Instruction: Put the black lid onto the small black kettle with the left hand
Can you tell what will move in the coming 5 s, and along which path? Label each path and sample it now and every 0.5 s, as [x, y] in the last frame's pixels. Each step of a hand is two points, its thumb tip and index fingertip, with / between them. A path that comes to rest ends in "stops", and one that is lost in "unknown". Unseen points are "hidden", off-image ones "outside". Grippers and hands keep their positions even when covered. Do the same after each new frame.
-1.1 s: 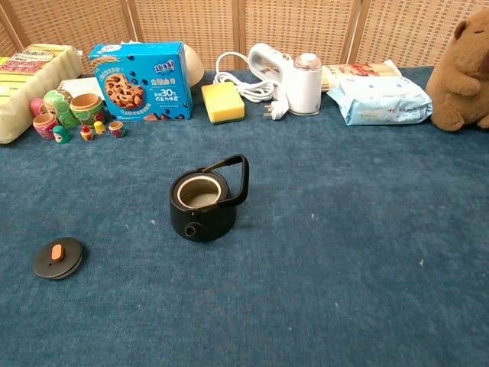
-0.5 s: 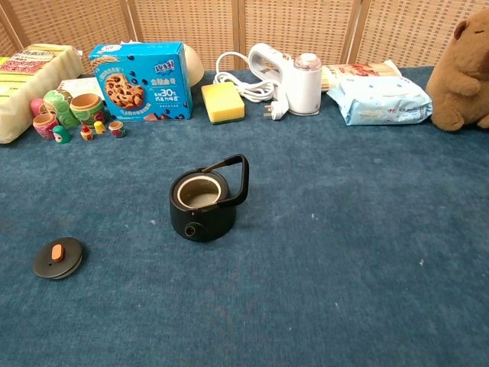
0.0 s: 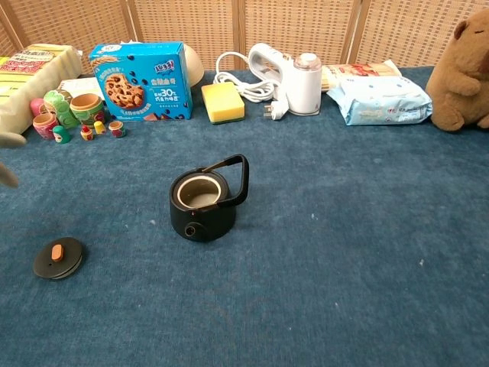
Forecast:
black lid with orange knob: [58, 258] [58, 258] [58, 258] [58, 258] [58, 258] [56, 257] [57, 234] [84, 199] [132, 167] [173, 173] [191, 181]
left robot hand: [0, 245]/[16, 184] [5, 264]/[61, 208] [18, 272]/[79, 216] [26, 277]/[88, 224] [31, 280]/[90, 231] [31, 269]/[79, 238] [31, 248]/[79, 215] [59, 214]/[105, 179] [108, 181]/[151, 147] [152, 184]/[192, 156] [171, 191]/[209, 164]

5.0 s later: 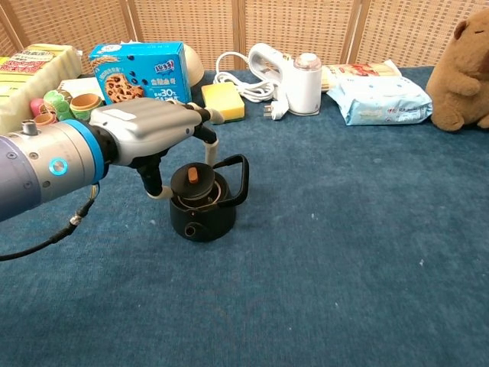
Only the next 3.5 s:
black lid with orange knob: [193, 182] [196, 187] [194, 186] [196, 187] [196, 187] [196, 187] [197, 189] [199, 191]
left robot hand: [172, 192]/[210, 164] [175, 197]/[213, 169] [172, 198]/[217, 157] [171, 187]/[222, 131] [176, 168]/[227, 109] [188, 173]/[236, 117] [186, 177]/[231, 121] [180, 178]/[225, 122]

